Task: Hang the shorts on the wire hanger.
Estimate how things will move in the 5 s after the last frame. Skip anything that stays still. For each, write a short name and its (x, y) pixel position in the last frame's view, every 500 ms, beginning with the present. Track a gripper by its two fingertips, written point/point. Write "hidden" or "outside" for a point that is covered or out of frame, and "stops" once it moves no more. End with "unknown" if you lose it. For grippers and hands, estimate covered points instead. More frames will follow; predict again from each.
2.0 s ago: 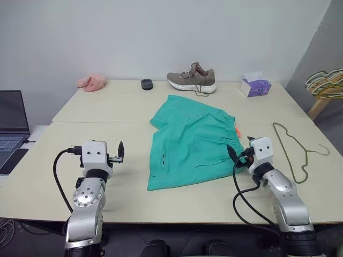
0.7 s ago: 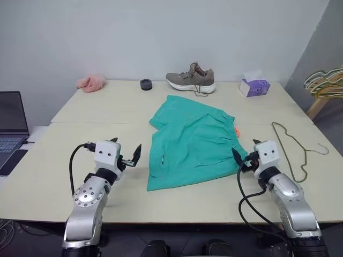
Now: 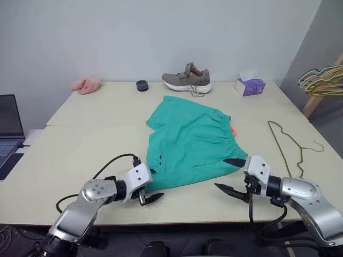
teal shorts: (189, 145) (186, 142) (181, 138) (178, 142) (183, 172) (183, 182) (181, 186) (180, 187) (179, 188) stops
olive green wire hanger: (293, 149) (285, 145) (282, 142) (280, 142) (284, 144) (284, 144) (281, 143) (279, 141) (277, 140) (276, 139) (241, 137)
left gripper: (155, 171)/(164, 193) (154, 171)/(157, 179) (151, 163)/(152, 165) (144, 180)/(145, 183) (134, 223)/(136, 226) (142, 223)/(141, 241) (159, 184)/(160, 210) (180, 133)/(185, 157) (176, 132)/(183, 155) (171, 130)/(180, 152) (156, 131)/(166, 147)
right gripper: (223, 160)/(214, 183) (233, 152)/(227, 174) (221, 147)/(222, 162) (219, 160)/(220, 162) (235, 201)/(236, 205) (233, 202)/(247, 205) (249, 175)/(255, 179) (284, 143)/(270, 150) (282, 150)/(273, 155) (280, 154)/(276, 158) (257, 145)/(256, 147)

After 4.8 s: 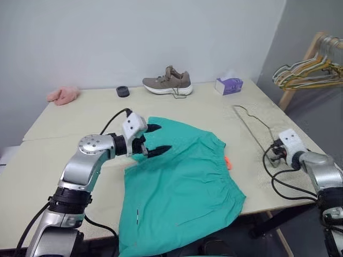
teal shorts: (177, 189) (176, 189) (175, 189) (175, 189) (174, 189) (174, 189) (174, 189) (175, 189) (175, 189) (172, 189) (169, 190)
olive green wire hanger: (263, 134) (208, 142) (188, 143) (184, 143) (185, 144) (188, 154) (190, 163) (192, 166) (210, 163) (254, 161) (256, 165)
left gripper: (162, 127)/(172, 146) (148, 136)/(157, 149) (152, 151)/(158, 162) (157, 162)/(160, 169) (158, 165)/(159, 168) (157, 172)/(158, 174) (158, 176)/(158, 179) (156, 172)/(157, 182) (145, 152)/(150, 163) (148, 157)/(152, 176) (149, 155)/(153, 176)
right gripper: (272, 147)/(271, 149) (235, 141)/(235, 144) (217, 136)/(218, 138) (211, 132)/(211, 137) (210, 128)/(212, 143) (214, 150)/(216, 165) (219, 171)/(219, 178) (221, 178)/(220, 181) (235, 187)/(234, 191) (263, 196)/(263, 198) (265, 204)/(265, 206)

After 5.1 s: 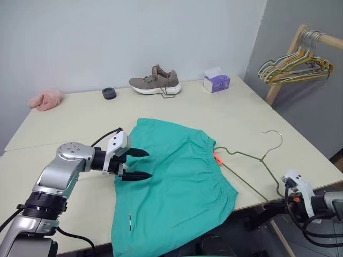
teal shorts: (169, 190) (169, 190) (170, 188) (171, 187) (168, 189) (164, 191) (162, 191) (164, 191) (169, 189) (175, 186) (177, 184)
olive green wire hanger: (255, 166) (245, 161) (228, 149) (211, 138) (198, 150) (191, 151) (191, 149) (192, 145) (189, 139) (186, 134) (183, 126)
left gripper: (150, 155)/(153, 175) (145, 144)/(151, 163) (141, 130)/(150, 148) (138, 117)/(150, 133) (152, 134)/(155, 155) (156, 142)/(162, 162) (162, 157)/(163, 159) (162, 159)/(163, 161) (159, 155)/(160, 157) (157, 151)/(157, 154) (152, 144)/(153, 146)
right gripper: (264, 205)/(264, 207) (254, 198)/(253, 200) (240, 184)/(239, 186) (226, 169)/(226, 171) (225, 167)/(225, 169) (220, 164)/(220, 167) (226, 159)/(226, 166) (248, 152)/(251, 173) (237, 154)/(240, 167) (227, 156)/(228, 161) (222, 155)/(223, 157)

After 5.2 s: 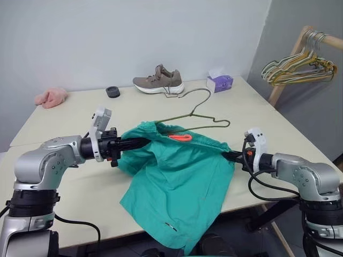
teal shorts: (176, 183) (176, 187) (173, 186) (173, 188) (172, 189) stops
olive green wire hanger: (183, 122) (183, 126) (182, 126) (183, 132) (186, 140) (185, 141) (183, 143) (184, 144) (183, 145) (183, 150) (183, 146)
left gripper: (150, 140)/(151, 141) (152, 146)/(152, 148) (147, 148)/(148, 150) (148, 152)/(148, 154) (151, 157)/(151, 159) (150, 158)/(151, 161) (147, 156)/(153, 164) (143, 149)/(151, 166) (140, 150)/(148, 167) (149, 165)/(152, 170) (152, 163)/(153, 166)
right gripper: (221, 153)/(222, 155) (222, 166)/(222, 168) (245, 149)/(237, 165) (248, 133)/(241, 149) (229, 142)/(228, 156) (226, 152)/(225, 155) (223, 155)/(223, 158) (223, 157)/(222, 159) (223, 158)/(223, 161) (224, 160)/(224, 162) (227, 161)/(225, 167)

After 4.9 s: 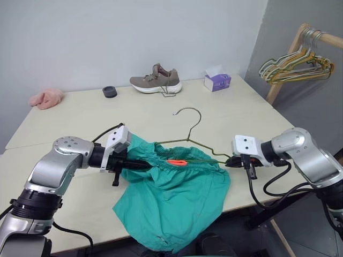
teal shorts: (170, 190) (170, 190) (171, 189) (170, 189) (171, 187) (172, 187) (175, 187) (178, 188) (180, 189) (181, 189) (183, 188)
olive green wire hanger: (183, 148) (184, 138) (183, 135) (177, 139) (171, 139) (170, 143) (174, 147) (181, 153) (184, 154) stops
left gripper: (151, 164)/(152, 167) (157, 159)/(158, 162) (159, 157)/(159, 160) (152, 161)/(152, 163) (142, 160)/(143, 162) (137, 161)/(138, 163) (142, 164)/(142, 167) (150, 170)/(150, 172) (153, 170)/(154, 173) (154, 166)/(156, 170) (153, 154)/(160, 165)
right gripper: (226, 162)/(225, 165) (231, 157)/(227, 174) (220, 158)/(207, 173) (214, 160)/(214, 162) (214, 158)/(214, 160) (217, 160)/(217, 162) (216, 159)/(215, 163) (220, 161)/(216, 170) (224, 164)/(220, 175) (217, 167)/(215, 173) (212, 170)/(212, 172)

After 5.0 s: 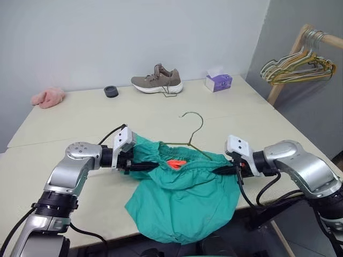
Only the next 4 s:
teal shorts: (183, 188) (197, 181) (248, 182) (279, 173) (310, 165) (329, 158) (326, 161) (325, 163) (330, 179)
olive green wire hanger: (186, 153) (218, 140) (291, 148) hidden hidden hidden hidden hidden hidden
left gripper: (153, 154)/(160, 165) (139, 135)/(147, 147) (205, 132)/(211, 156) (231, 116)/(240, 144) (258, 101)/(269, 132) (277, 91)/(290, 125) (275, 93)/(288, 126) (235, 106)/(250, 131) (131, 132)/(157, 138)
right gripper: (212, 170)/(212, 172) (234, 168)/(234, 170) (292, 183)/(292, 185) outside outside outside outside outside (235, 108)/(215, 120)

